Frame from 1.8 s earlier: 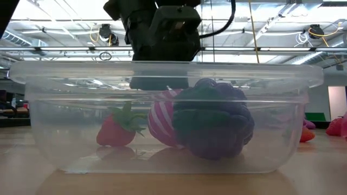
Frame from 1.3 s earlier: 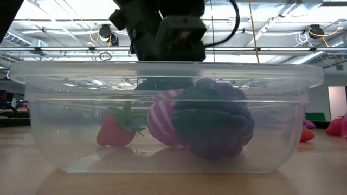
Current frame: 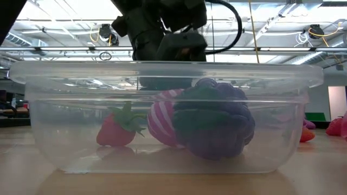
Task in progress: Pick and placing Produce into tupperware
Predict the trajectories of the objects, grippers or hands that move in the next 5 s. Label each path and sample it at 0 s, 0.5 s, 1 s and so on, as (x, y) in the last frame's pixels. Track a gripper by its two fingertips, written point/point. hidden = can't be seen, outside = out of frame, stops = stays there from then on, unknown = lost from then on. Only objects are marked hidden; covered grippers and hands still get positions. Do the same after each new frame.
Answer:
plush peach: hidden hidden hidden hidden (128, 19) (130, 30) (134, 73) (138, 88) (142, 132) stops
left gripper: (175, 129)/(184, 127) (176, 128)/(184, 127) (172, 114)/(178, 115) (148, 51)/(147, 65) (136, 9)/(129, 38) (140, 17)/(130, 55) (143, 76)/(131, 91) (147, 81)/(134, 94) (148, 73)/(135, 90) (130, 48)/(120, 61) (111, 24)/(105, 32)

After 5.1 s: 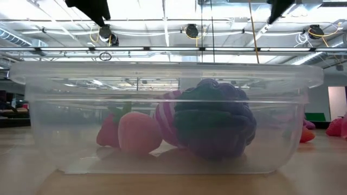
red toy strawberry: (337, 127) (337, 127) (337, 127) (337, 127) (337, 127) (337, 127) (335, 126) (332, 126) (330, 125) hidden hidden
left gripper: (107, 19)/(102, 26) (110, 26)/(104, 30) (112, 28)/(105, 31) stops
right gripper: (269, 24)/(274, 17) (318, 67)/(312, 55) (341, 110)/(335, 106) (337, 112)/(330, 110) (339, 120)/(331, 118) (339, 126)/(331, 123) (338, 127)/(329, 124) (335, 128)/(325, 124) (317, 111)/(309, 109) (277, 66)/(275, 70) (237, 21)/(241, 32)

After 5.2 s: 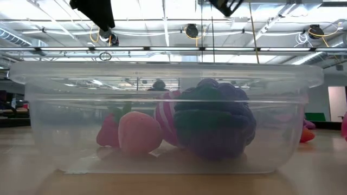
red toy strawberry: hidden hidden hidden (225, 78) (229, 86) (233, 94) (234, 97) stops
right gripper: (221, 3)/(227, 16) (223, 31)/(221, 40) (225, 59)/(215, 65) (227, 82)/(210, 85) (229, 86)/(210, 87) (231, 90)/(209, 90) (250, 70)/(227, 75) (289, 95)/(260, 97) (308, 129)/(274, 126) (305, 135)/(274, 133) (301, 136)/(274, 134)

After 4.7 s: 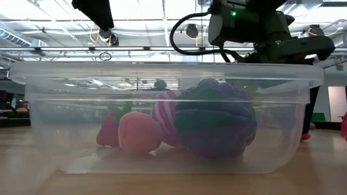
orange-red toy strawberry: (298, 134) (298, 134) (294, 134) (275, 119) (224, 44) (205, 30) (186, 15) (187, 29) (187, 43) (188, 56) (192, 69)
left gripper: (113, 28)/(106, 31) (113, 28)/(106, 31) (113, 28)/(106, 31) (113, 28)/(106, 31) (113, 28)/(106, 31) (112, 30)/(105, 33) (111, 33)/(105, 35) stops
right gripper: (303, 136)/(273, 133) (299, 136)/(274, 134) (296, 136)/(282, 134) (282, 130)/(269, 125) (242, 60)/(221, 61) (221, 41)/(201, 61) (200, 23)/(182, 61) (198, 32)/(180, 63) (196, 41)/(179, 65) (194, 50)/(178, 67) (197, 65)/(182, 77)

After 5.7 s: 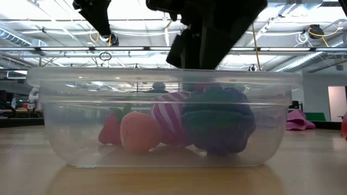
left gripper: (110, 34)/(103, 36) (108, 33)/(102, 35) (106, 30)/(100, 33) (107, 17)/(102, 24) (109, 11)/(105, 18) (111, 14)/(108, 20) (111, 17)/(108, 21) (111, 17)/(108, 22) (111, 17)/(108, 22) stops
right gripper: (202, 86)/(189, 90) (230, 55)/(211, 41) (326, 61)/(296, 39) (339, 56)/(311, 34) (346, 47)/(323, 30) (345, 36)/(318, 26) (335, 20)/(297, 21) (329, 17)/(298, 27) (339, 60)/(319, 54) (346, 91)/(338, 75) (346, 77)/(343, 69)

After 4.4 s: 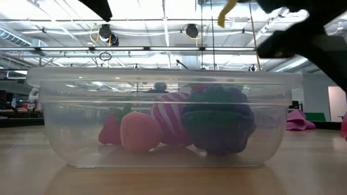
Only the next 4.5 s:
right gripper: (346, 95)/(336, 76) (346, 80)/(342, 70) (346, 86)/(342, 81) (346, 107)/(341, 105) (346, 114)/(342, 112) (346, 126)/(339, 125) (346, 130)/(331, 128) (346, 131)/(314, 129) (346, 131)/(303, 128) (346, 131)/(316, 128)

